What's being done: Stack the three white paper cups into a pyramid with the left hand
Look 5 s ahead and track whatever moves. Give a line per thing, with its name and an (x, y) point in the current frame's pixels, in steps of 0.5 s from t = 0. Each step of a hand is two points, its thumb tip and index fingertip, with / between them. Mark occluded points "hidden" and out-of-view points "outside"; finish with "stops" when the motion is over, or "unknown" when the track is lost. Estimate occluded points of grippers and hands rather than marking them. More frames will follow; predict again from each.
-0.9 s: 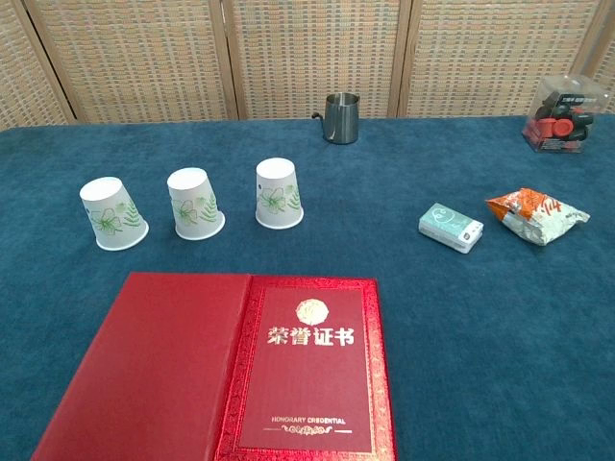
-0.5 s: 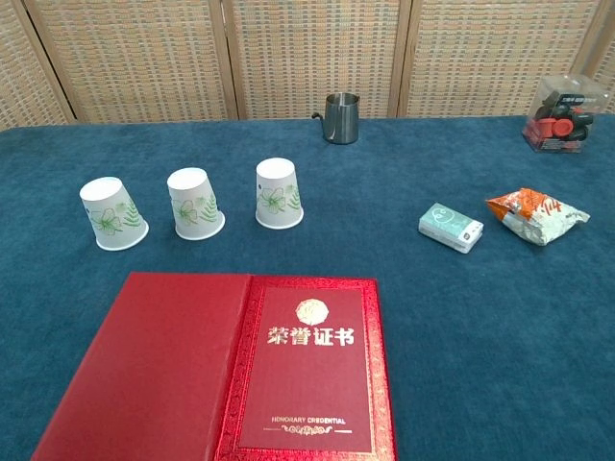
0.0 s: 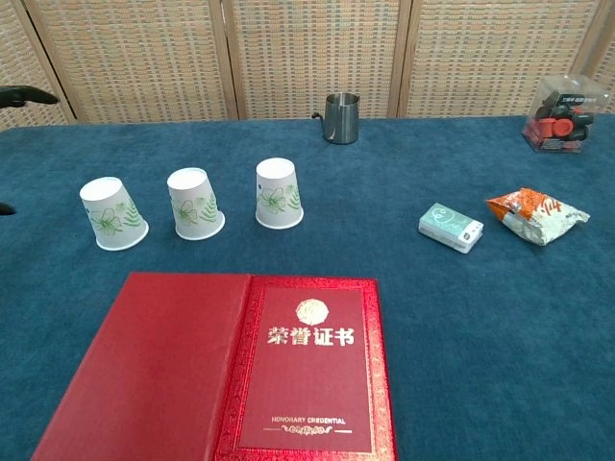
white paper cup: (195, 204) (195, 204) (195, 204) (187, 200) (163, 202) (153, 214) stops
left robot hand: (13, 211)/(58, 100) (154, 218)/(185, 134) (196, 211)/(213, 164) (188, 209)/(203, 166) (164, 212)/(179, 170) (154, 223)/(170, 182) (149, 223)/(183, 143) (207, 192)/(242, 100) (260, 198)/(288, 122) (280, 208)/(293, 165) (288, 195)/(295, 151)

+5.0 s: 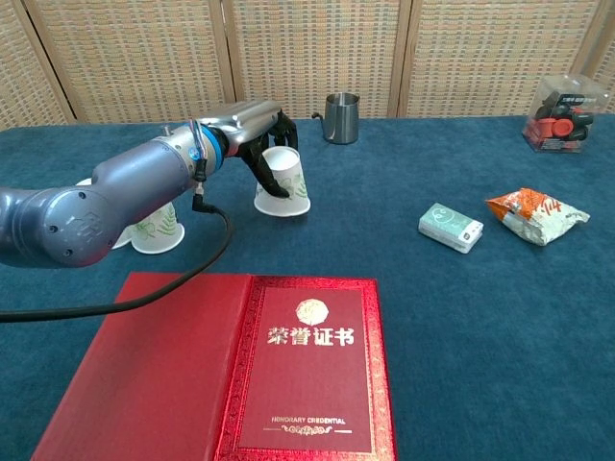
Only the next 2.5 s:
white paper cup: (282, 182) (207, 116) (88, 134) (89, 151) (108, 162) (107, 162)
left robot hand: (288, 195)/(295, 151) (211, 129)/(218, 82) (93, 147)/(103, 104) (94, 164)/(104, 124) (109, 178)/(124, 137) (45, 134)/(61, 41)

